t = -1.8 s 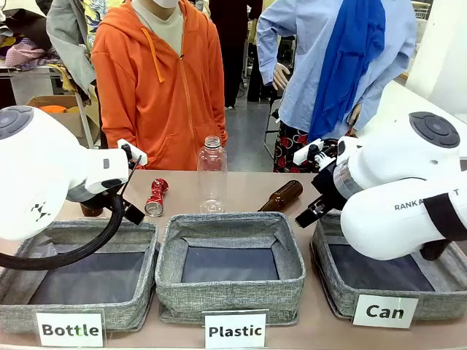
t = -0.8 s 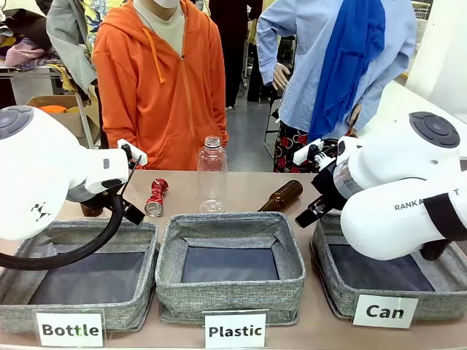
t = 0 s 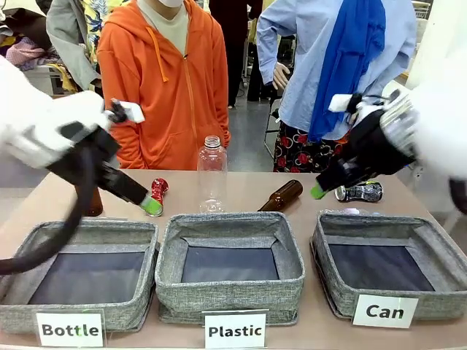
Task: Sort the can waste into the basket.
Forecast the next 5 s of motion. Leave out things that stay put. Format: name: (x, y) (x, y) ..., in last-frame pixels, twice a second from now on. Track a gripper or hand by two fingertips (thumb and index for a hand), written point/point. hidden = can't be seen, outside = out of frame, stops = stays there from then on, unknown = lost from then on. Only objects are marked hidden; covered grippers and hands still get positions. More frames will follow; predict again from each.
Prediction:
large clear plastic bottle: (212, 176) (212, 176) (212, 176) (212, 176) (212, 176) (212, 176) (212, 171) (212, 166) (221, 203) (230, 240) (233, 248)
hand on the left: outside outside outside outside outside (196, 139)/(198, 143) (207, 148)/(202, 159) (218, 157)/(206, 174) (232, 202)/(218, 215) (247, 246)/(230, 256) (237, 221)/(226, 230)
robot's left gripper: (156, 210)/(133, 197) (26, 179)/(37, 179) outside outside outside stops
robot's right gripper: (342, 187)/(312, 194) (411, 176)/(392, 162) outside outside outside outside/(466, 154) (456, 172)/(416, 170) (457, 172)/(417, 170) (418, 159)/(385, 161) (393, 159)/(367, 162) (383, 165)/(373, 174)

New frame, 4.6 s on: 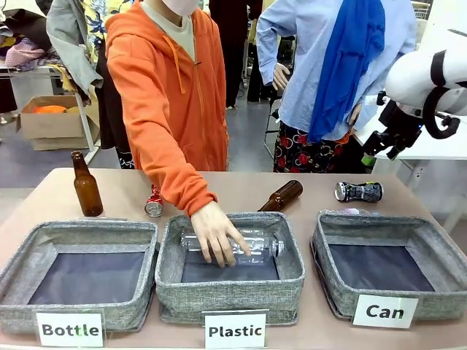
crushed black can: (359, 192) (359, 192) (359, 192) (359, 192) (359, 192) (359, 192) (359, 192) (359, 192) (360, 190) (381, 178) (422, 184)
hand on the left: (250, 254)/(233, 265) (234, 212)/(224, 222) (219, 170)/(216, 179) (204, 128)/(208, 136) (208, 129)/(211, 138) (211, 130)/(214, 140) (217, 131)/(220, 140) (227, 130)/(230, 139) (243, 136)/(246, 145) (286, 162)/(289, 172) (329, 197)/(335, 207)
hand on the right: outside outside outside (226, 168)/(228, 174) (228, 169)/(230, 175) (231, 170)/(233, 176) (236, 171)/(238, 177) (242, 172)/(244, 178) (243, 172)/(246, 178) (243, 172)/(245, 178) outside
robot's right gripper: (390, 159)/(365, 162) (383, 165)/(378, 177) (374, 156)/(381, 173) (373, 157)/(380, 174) (359, 176)/(368, 192) (354, 188)/(362, 204) (354, 192)/(361, 204) (356, 198)/(358, 202) (356, 196)/(359, 202) (370, 177)/(374, 183) (420, 183)/(428, 191)

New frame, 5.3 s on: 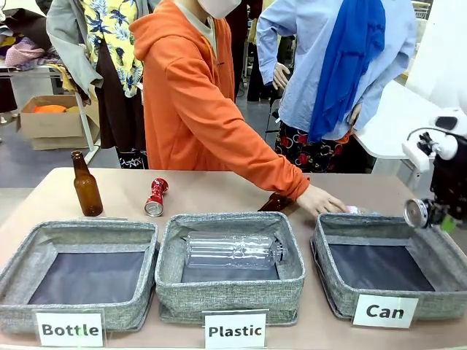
crushed black can: (440, 215) (426, 245) (415, 272) (414, 282) (411, 284) stops
small plastic bottle with pink label: (350, 214) (291, 188) (240, 179) (228, 230) (229, 268) (218, 279) stops
hand on the left: (338, 210)/(347, 211) (284, 178)/(289, 190) (234, 161)/(234, 182) (215, 202)/(206, 225) (214, 229)/(199, 259) (212, 134)/(215, 141) (208, 137)/(213, 144) (211, 139)/(215, 146) (211, 138)/(215, 146) (204, 141)/(205, 148) (160, 165)/(151, 165)
robot's left gripper: outside outside outside outside outside outside outside outside outside outside (87, 169)/(60, 167)
robot's right gripper: (435, 216)/(444, 227) (435, 222)/(445, 236) (429, 212)/(450, 239) (426, 207)/(446, 234) (395, 173)/(395, 180) (387, 150)/(397, 135) stops

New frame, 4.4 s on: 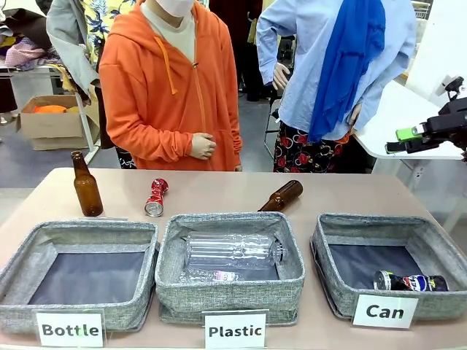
brown glass bottle: (87, 187) (87, 187) (87, 187) (90, 196) (96, 217) (100, 242) (101, 252) stops
hand on the left: (212, 136)/(216, 145) (169, 160)/(162, 162) (125, 185)/(108, 178) (99, 202)/(79, 199) (98, 209)/(87, 227) (101, 229)/(95, 257) (156, 179)/(157, 194) (196, 132)/(200, 139) (204, 122)/(208, 131) (204, 123)/(208, 132) (224, 139)/(229, 147)
hand on the right: (236, 172)/(239, 179) (237, 173)/(239, 179) (238, 173)/(240, 179) (237, 173)/(239, 179) (234, 172)/(237, 179) (232, 171)/(234, 178) (230, 171)/(232, 178) (229, 171)/(232, 178) (230, 171)/(233, 177) (227, 171)/(231, 178) (233, 172)/(236, 179)
robot's left gripper: outside (69, 161)/(44, 162) (83, 164)/(58, 164) outside outside outside outside outside outside (71, 165)/(45, 175) (143, 187)/(112, 185)

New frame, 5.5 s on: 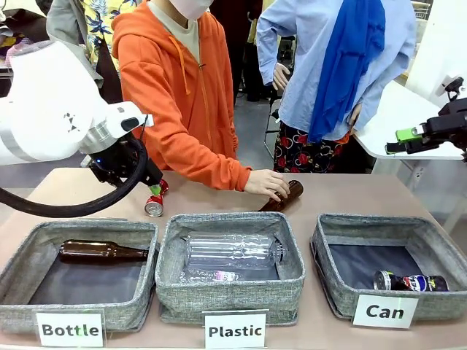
brown glass bottle: (281, 198) (243, 185) (205, 172) (158, 209) (109, 258) (90, 278) stops
hand on the left: (284, 179)/(289, 193) (248, 171)/(255, 185) (212, 162)/(221, 177) (167, 198)/(170, 218) (120, 244)/(115, 272) (163, 188)/(163, 203) (205, 135)/(210, 140) (205, 130)/(211, 136) (206, 125)/(211, 132) (210, 123)/(215, 131) (213, 122)/(218, 130)
hand on the right: outside outside (236, 172)/(238, 179) (234, 172)/(236, 178) (231, 171)/(233, 177) (229, 171)/(231, 178) (228, 171)/(230, 178) (227, 171)/(229, 177) (227, 170)/(229, 177) (229, 170)/(232, 176) (230, 170)/(233, 176)
robot's left gripper: (157, 193)/(126, 190) (142, 181)/(115, 185) (32, 178)/(13, 198) outside outside outside outside (75, 170)/(48, 189) (141, 182)/(110, 189) (168, 192)/(137, 195) (173, 200)/(144, 202)

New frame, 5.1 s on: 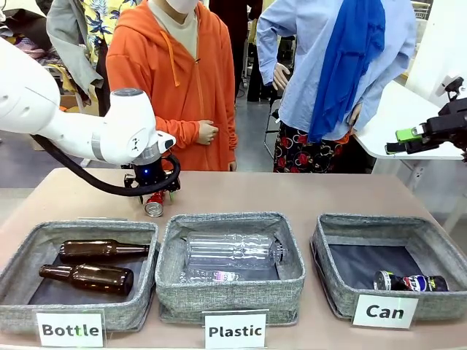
crushed red can: (156, 198) (156, 198) (150, 192) (125, 176) (77, 181) (62, 220) (163, 220) (297, 211) (390, 212) (412, 222) (411, 235)
robot's left gripper: (172, 200)/(144, 202) (160, 202)/(156, 202) (161, 199)/(152, 200) (137, 176)/(128, 176) (87, 195)/(79, 192) (72, 243)/(72, 235) (97, 233)/(97, 225) (309, 227)/(307, 216) (407, 215)/(403, 204) (419, 230)/(415, 220) (428, 235)/(417, 206)
robot's right gripper: (386, 150)/(396, 136) (386, 150)/(396, 136) (386, 150)/(396, 136) (386, 150)/(396, 136) (387, 150)/(396, 136) (386, 150)/(396, 136) (396, 154)/(403, 140) outside outside outside outside

